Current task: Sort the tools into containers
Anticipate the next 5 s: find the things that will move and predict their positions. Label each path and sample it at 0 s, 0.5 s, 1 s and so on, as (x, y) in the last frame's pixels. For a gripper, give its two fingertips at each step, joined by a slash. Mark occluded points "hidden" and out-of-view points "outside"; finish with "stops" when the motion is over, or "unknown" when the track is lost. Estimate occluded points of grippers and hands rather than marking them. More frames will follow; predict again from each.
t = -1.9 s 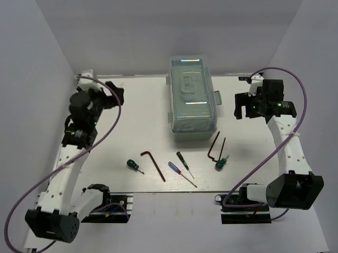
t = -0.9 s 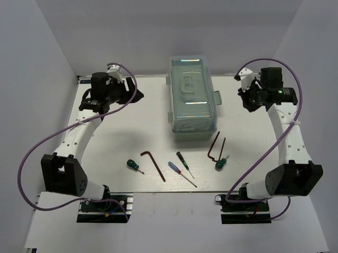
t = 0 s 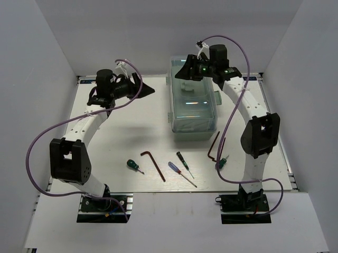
green toolbox with clear lid: (193, 98) (193, 98) (193, 98) (192, 98) (189, 98) (189, 98) (189, 98) (189, 98) (189, 98) (189, 98) (181, 92)
robot's left gripper: (147, 91)/(154, 90) (152, 91)/(159, 91) (158, 80)/(164, 81) (165, 75)/(171, 76) (169, 74)/(175, 72) (177, 75)/(183, 72) (179, 76)/(185, 73) (184, 79)/(186, 77) (184, 80)/(186, 79) (184, 79)/(186, 78) (154, 70)/(155, 69)
robot's right gripper: (176, 76)/(183, 77) (176, 79)/(185, 80) (176, 84)/(185, 85) (177, 82)/(184, 84) (177, 77)/(182, 81) (177, 77)/(182, 81) (185, 80)/(191, 83) (222, 83)/(231, 85) (214, 97)/(220, 100) (216, 98)/(216, 98) (218, 97)/(219, 97)

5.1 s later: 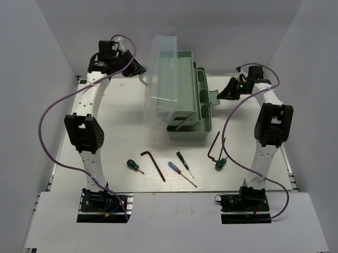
green toolbox with clear lid: (178, 91) (173, 92) (168, 98) stops
small brown hex key: (221, 151) (221, 151) (221, 151) (221, 151) (221, 151) (227, 146) (232, 118) (200, 100) (190, 112) stops
large brown hex key: (155, 164) (155, 164) (155, 164) (155, 164) (155, 164) (155, 164) (155, 164) (155, 165) (157, 166) (160, 169) (174, 161)
stubby green screwdriver: (221, 163) (221, 163) (221, 163) (221, 163) (221, 163) (230, 171) stops
robot's left gripper: (144, 71)/(145, 70) (123, 87)/(132, 81) (107, 79)/(108, 79) (124, 98)/(135, 95) (127, 125)/(138, 125) (139, 138)/(150, 140) (149, 160)/(161, 162) (149, 162)/(159, 164) (154, 161)/(159, 162) (160, 167)/(160, 167) (180, 151)/(180, 151)
robot's right gripper: (219, 97)/(219, 97) (221, 95)/(227, 98) (230, 111)/(233, 111) (223, 146)/(230, 145) (222, 147)/(224, 147) (228, 141)/(228, 141) (235, 109)/(235, 109) (197, 95)/(200, 95) (196, 99)/(204, 99) (201, 103)/(210, 103) (220, 124)/(220, 124)

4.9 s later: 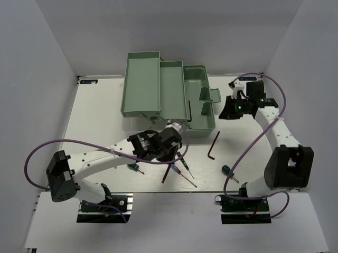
large brown hex key: (169, 168) (197, 129) (194, 104) (191, 111) (190, 114) stops
medium brown hex key: (213, 147) (213, 147) (213, 146) (215, 145) (223, 136) (221, 112) (201, 112) (193, 112) stops
robot's left gripper: (173, 159)/(173, 159) (201, 120)/(201, 120) (194, 93)/(198, 94) (193, 93)/(204, 95) (169, 128)/(179, 133) (166, 163)/(178, 167) (163, 168)/(175, 168) (169, 164)/(180, 163) (155, 161)/(167, 159) (130, 171)/(145, 165) (126, 175)/(140, 167)
robot's right gripper: (219, 117)/(219, 117) (215, 142)/(220, 141) (212, 144)/(218, 146) (213, 142)/(215, 143) (229, 142)/(229, 142) (219, 107)/(219, 107) (190, 104)/(197, 104) (192, 109)/(199, 109) (210, 151)/(216, 147) (223, 173)/(231, 165) (223, 170)/(227, 166)

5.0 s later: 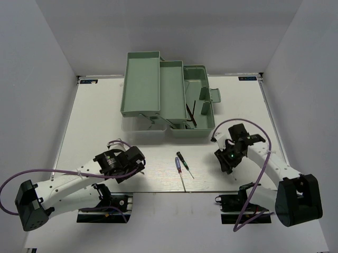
stubby green screwdriver: (229, 170) (199, 108) (170, 103) (163, 113) (163, 114) hidden (163, 114) (163, 114) hidden (163, 114) (163, 114)
stubby green screwdriver: (134, 166) (134, 166) (134, 166) (136, 166) (140, 165) hidden (172, 94) (175, 99) stops
thin black and green screwdriver: (184, 163) (184, 163) (184, 163) (184, 163) (184, 163) (184, 163) (184, 163) (184, 163) (193, 158) (173, 114) (147, 75)
robot's left gripper: (126, 175)/(140, 167) (128, 169)/(142, 160) (127, 167)/(140, 159) (131, 164)/(137, 161) (143, 152)/(150, 151) (178, 83)/(186, 84) (169, 88)/(176, 89) (167, 87)/(180, 89) (162, 104)/(170, 107) (148, 157)/(161, 159) (154, 164)/(168, 161)
robot's right gripper: (223, 170)/(227, 166) (191, 103)/(194, 100) (167, 95)/(173, 93) (186, 105)/(193, 102) (198, 136)/(201, 134) (198, 159)/(203, 154) (187, 164)/(192, 158) (184, 166)/(189, 160) (190, 159)/(190, 158) (185, 121)/(186, 121) (145, 73)/(146, 73)

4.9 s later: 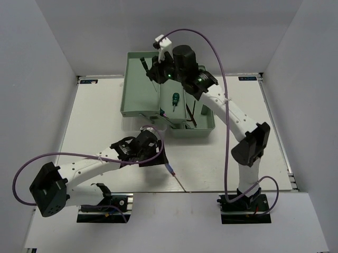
thin black and green screwdriver: (148, 73) (145, 85) (141, 95) (135, 97) (132, 98) stops
blue-handled screwdriver: (174, 175) (174, 175) (175, 174) (188, 159) (171, 106) (152, 80) (147, 79) (145, 73) (146, 68) stops
robot's left gripper: (153, 163)/(167, 162) (159, 168)/(173, 162) (166, 171)/(175, 167) (186, 161)/(189, 161) (167, 83)/(170, 82) (144, 78)/(156, 76) (131, 71)/(140, 68) (100, 96)/(112, 91) (115, 117)/(115, 117) (152, 51)/(154, 50) (158, 58)/(160, 57)
robot's right gripper: (148, 73)/(148, 73) (145, 93)/(152, 89) (181, 94)/(189, 90) (204, 114)/(204, 114) (217, 127)/(220, 126) (194, 138)/(196, 128) (177, 139)/(176, 128) (163, 137)/(161, 129) (163, 138)/(163, 136) (180, 144)/(180, 144) (191, 147)/(191, 147)

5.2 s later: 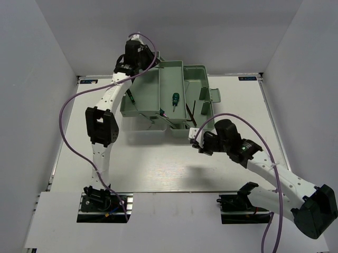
green toolbox with clear lid: (167, 96) (167, 96) (167, 96) (167, 96) (167, 96) (167, 96) (167, 96) (173, 94) (173, 99) stops
stubby green screwdriver: (175, 100) (175, 100) (175, 100) (175, 100) (175, 100) (175, 100) (176, 99) (189, 93) hidden hidden hidden
thin black and green screwdriver: (132, 98) (132, 98) (132, 98) (132, 98) (131, 98) (131, 98) (131, 97) (152, 92) (178, 98) (188, 96) (189, 99)
blue-handled screwdriver: (147, 66) (143, 73) (142, 77) (142, 77) (142, 76) (142, 75) (143, 74) (158, 70) (177, 71) stops
robot's left gripper: (157, 62)/(159, 61) (152, 69)/(154, 68) (140, 60)/(152, 57) (87, 132)/(100, 121) (108, 166)/(118, 154) (118, 163)/(127, 152) (128, 158)/(129, 157) (138, 158)/(139, 157) (141, 127)/(142, 125) (141, 112)/(142, 110) (142, 91)/(143, 89)
robot's right gripper: (192, 146)/(192, 146) (192, 146)/(192, 146) (180, 149)/(179, 138) (150, 147)/(147, 137) (138, 141)/(135, 132) (137, 136)/(135, 128) (137, 130)/(137, 130) (149, 122)/(149, 122) (159, 130)/(159, 130) (169, 130)/(170, 124) (223, 100)/(223, 100)

